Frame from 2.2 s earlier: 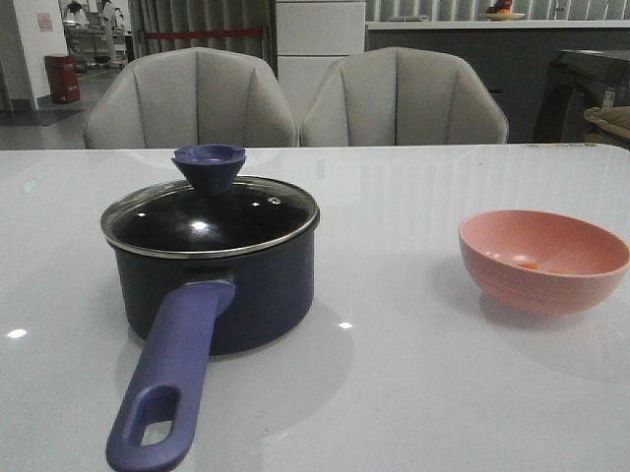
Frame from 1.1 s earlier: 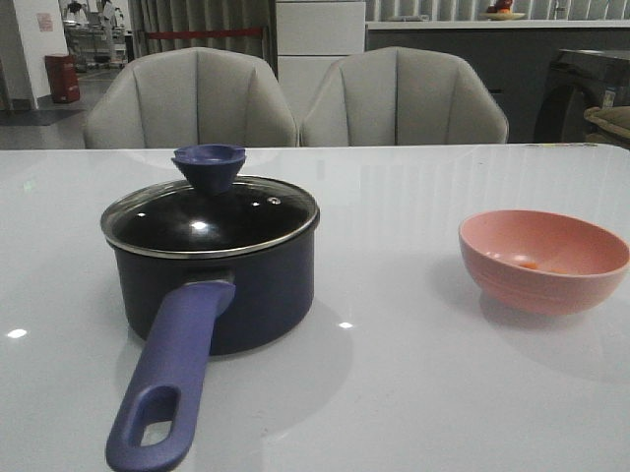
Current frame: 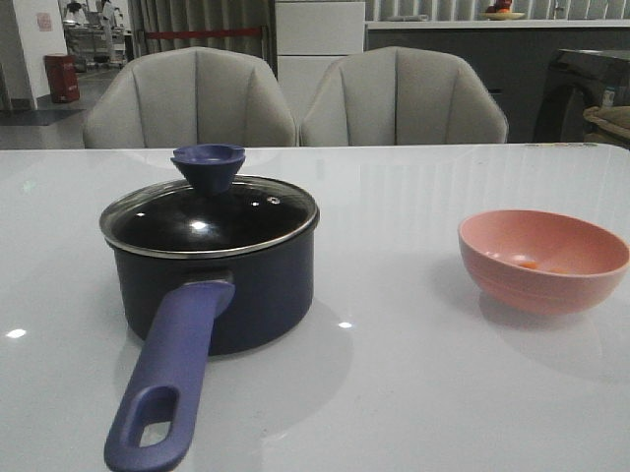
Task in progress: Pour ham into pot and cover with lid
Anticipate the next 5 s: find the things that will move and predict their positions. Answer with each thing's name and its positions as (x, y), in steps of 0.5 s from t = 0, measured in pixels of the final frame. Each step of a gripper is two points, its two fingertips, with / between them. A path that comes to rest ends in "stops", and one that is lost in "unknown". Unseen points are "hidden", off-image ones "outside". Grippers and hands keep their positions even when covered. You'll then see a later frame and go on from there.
glass lid with blue knob: (210, 208) (210, 208) (210, 208) (210, 208) (210, 208) (210, 208) (210, 208) (210, 208) (210, 208) (212, 203) (221, 181)
left gripper: outside outside outside outside (36, 62)/(139, 70) (109, 110)/(207, 117) (167, 156)/(262, 162) (173, 176)/(262, 181) (180, 182)/(256, 187) (183, 177)/(259, 181) (193, 152)/(268, 157)

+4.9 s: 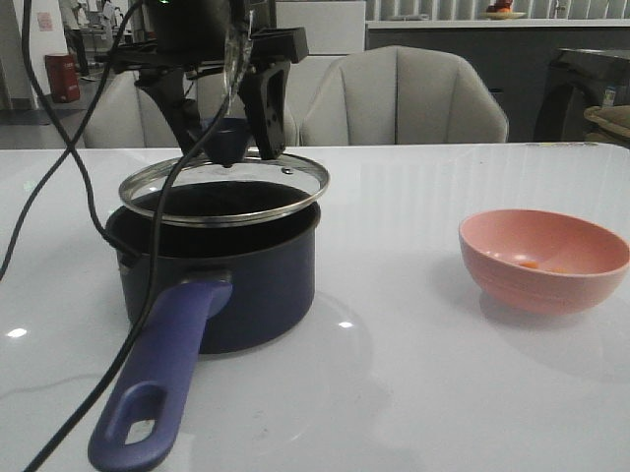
glass lid with blue knob: (224, 181) (210, 180) (152, 158) (27, 143) (14, 242) (14, 292) (16, 303) stops
left gripper: (196, 152)/(271, 156) (183, 151)/(257, 158) (124, 128)/(198, 133) (0, 113)/(57, 115) (0, 212)/(4, 217) (0, 268)/(0, 273) (0, 279)/(0, 284) (0, 271)/(0, 276) (0, 248)/(0, 253) (0, 225)/(0, 230) outside

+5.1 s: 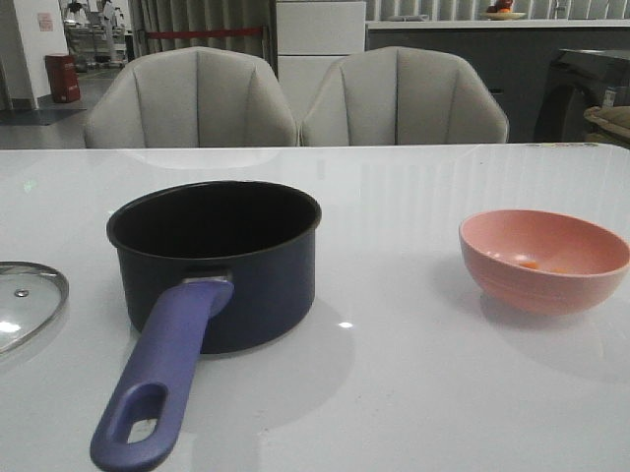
pink bowl: (543, 262) (543, 262) (543, 262) (543, 262) (543, 262) (543, 262) (543, 262) (543, 262) (535, 254) (470, 183) (365, 90)
orange ham slices: (539, 270) (539, 270) (539, 270) (539, 270) (539, 270) (539, 270) (539, 270) (539, 270) (532, 266) (464, 202) (356, 120)
right gripper: outside outside outside outside outside outside outside (593, 223)/(628, 234) (575, 253)/(612, 266) (509, 190)/(538, 201) (404, 94)/(432, 103)

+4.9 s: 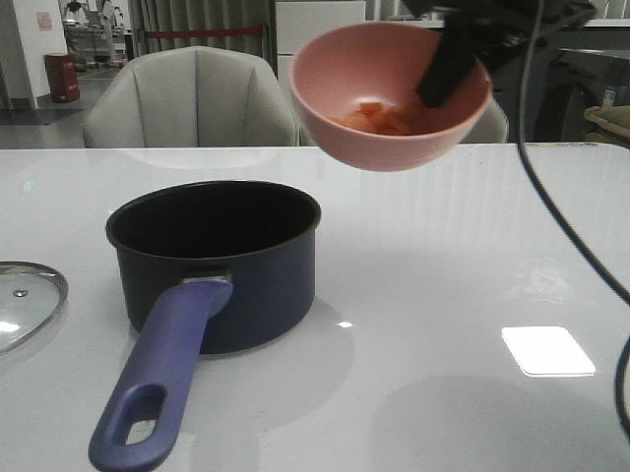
pink bowl: (390, 95) (265, 56) (226, 5) (204, 28) (189, 35) (202, 117) (232, 92) (270, 16) (378, 74) (499, 154) (565, 220)
orange ham slices: (380, 122) (260, 100) (218, 55) (201, 80) (193, 95) (220, 179) hidden hidden hidden hidden hidden
right gripper: (426, 101)/(455, 110) (311, 55)/(338, 64) (267, 1)/(292, 3) (229, 30)/(254, 36) (213, 56)/(237, 65) (235, 159)/(255, 166) (262, 121)/(283, 127) (288, 16)/(313, 21) (404, 72)/(429, 80) (536, 157)/(560, 167) (603, 203)/(628, 215)

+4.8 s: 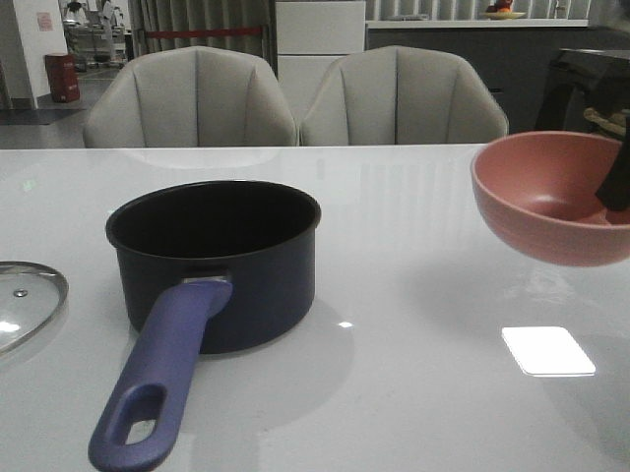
pink bowl: (563, 198) (566, 247) (569, 287) stops
right gripper: (606, 203)/(628, 214) (599, 203)/(628, 215) (593, 178)/(628, 192) (600, 84)/(628, 96) outside outside outside outside outside outside outside

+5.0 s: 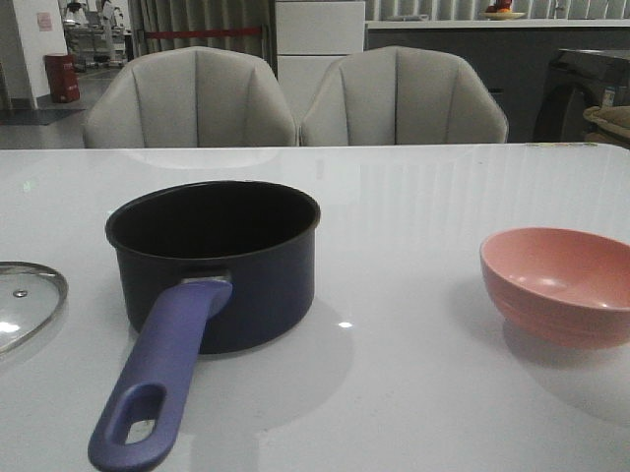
glass lid with blue knob: (16, 305) (16, 305) (16, 305) (16, 305) (16, 305) (16, 305) (17, 300) (18, 293) (20, 194) (66, 130) (149, 157)
left gripper: outside (0, 181)/(3, 185) (0, 225)/(4, 229) (0, 247)/(4, 251) (0, 269)/(4, 273) (0, 281)/(4, 286) (0, 275)/(5, 280) (0, 267)/(7, 272) (0, 166)/(35, 171) (30, 104)/(104, 110) (114, 129)/(188, 138)

